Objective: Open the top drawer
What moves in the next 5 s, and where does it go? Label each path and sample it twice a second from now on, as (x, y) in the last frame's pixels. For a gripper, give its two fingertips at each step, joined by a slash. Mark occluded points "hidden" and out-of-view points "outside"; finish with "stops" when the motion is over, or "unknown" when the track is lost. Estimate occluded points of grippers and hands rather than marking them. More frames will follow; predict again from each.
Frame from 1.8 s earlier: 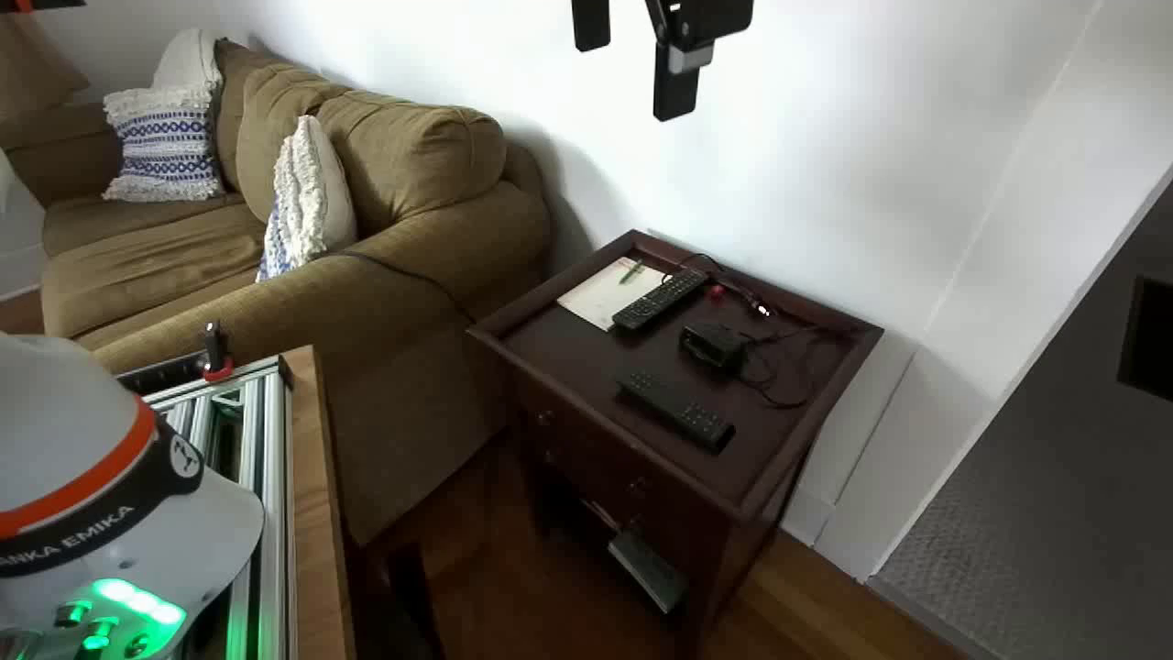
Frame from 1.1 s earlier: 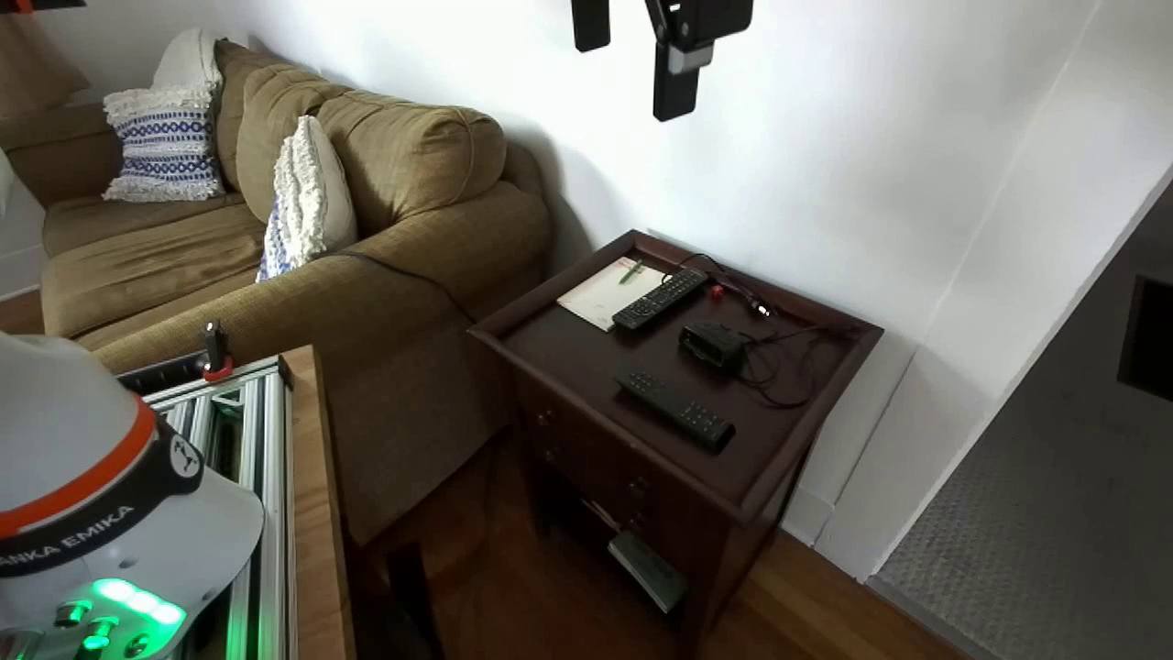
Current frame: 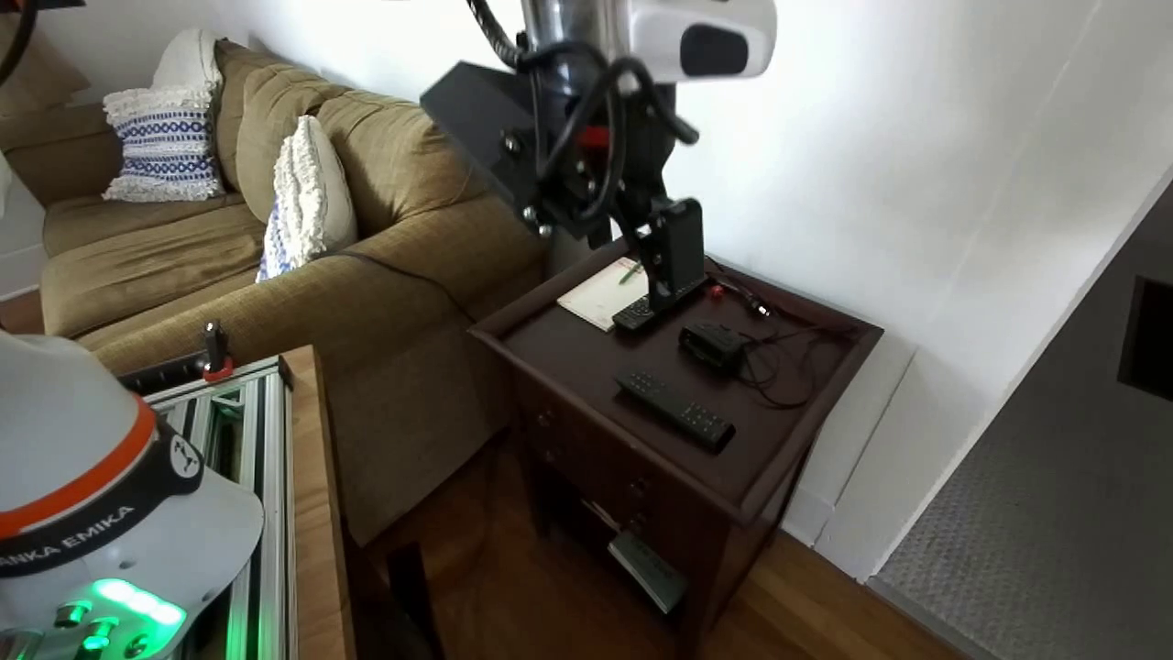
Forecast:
gripper: (662, 304)/(603, 250) (659, 416)/(606, 355) (627, 449)/(574, 389) (608, 463)/(549, 408) (617, 459)/(559, 405) (591, 482)/(542, 427) (559, 488)/(522, 428) (535, 485)/(505, 426) (534, 497)/(507, 441) (538, 518)/(510, 465) (547, 511)/(518, 458)

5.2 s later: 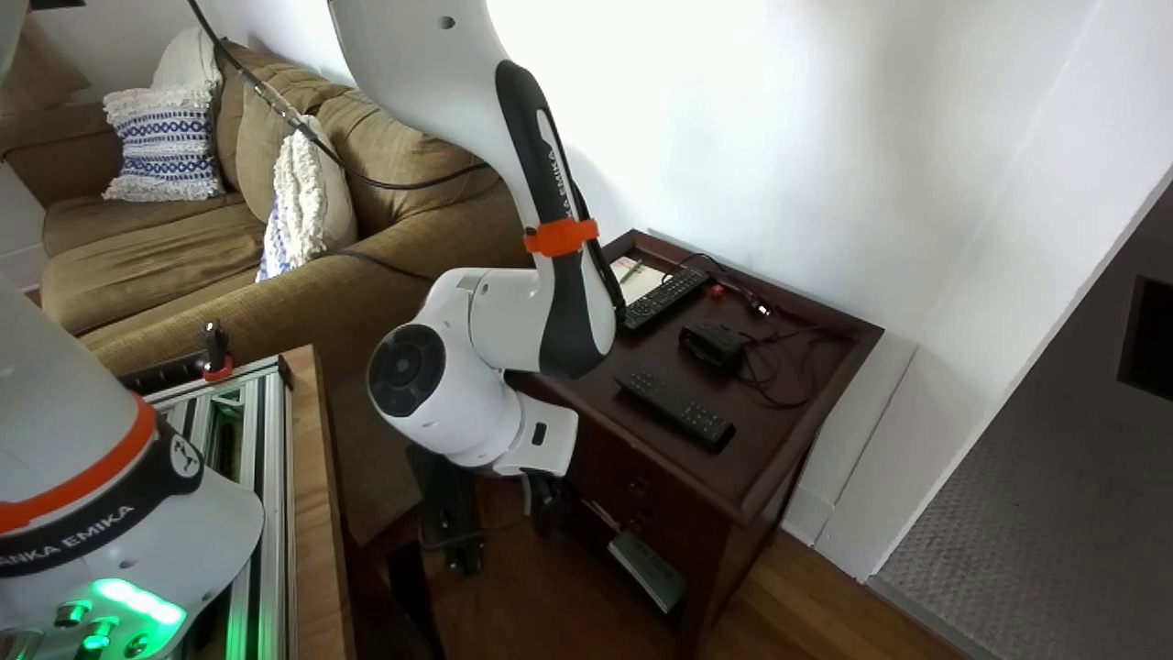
dark wooden drawer: (658, 414) (658, 414) (658, 414) (658, 414) (658, 414) (658, 414) (658, 414) (658, 414) (658, 414) (641, 433) (626, 448)
gripper: (563, 499)/(533, 448) (598, 491)/(565, 441) (618, 507)/(581, 457) (635, 507)/(594, 461) (645, 503)/(602, 461) (645, 493)/(620, 470) (644, 492)/(629, 479) (643, 494)/(627, 481) (638, 500)/(622, 488) (618, 524)/(603, 510) (600, 545)/(584, 530)

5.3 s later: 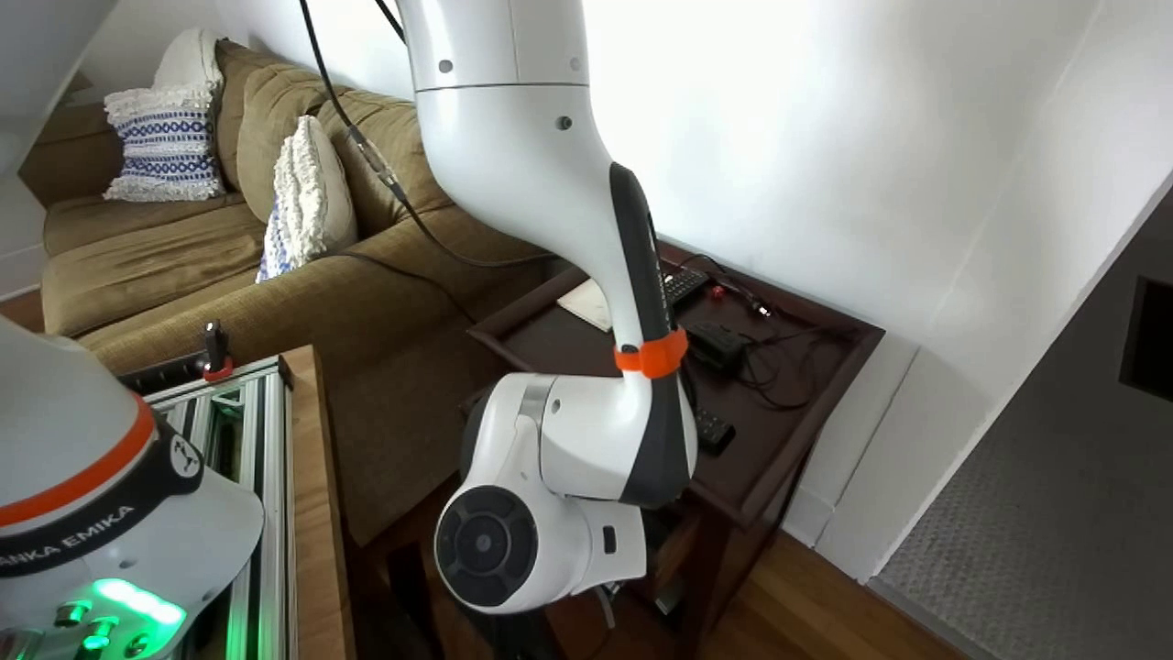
gripper: (595, 552)/(579, 537) (582, 567)/(566, 550) (565, 594)/(546, 573) outside outside (559, 643)/(517, 577) (562, 576)/(530, 509) (552, 509)/(524, 444) (595, 446)/(562, 384) (611, 402)/(575, 345) (615, 376)/(577, 322)

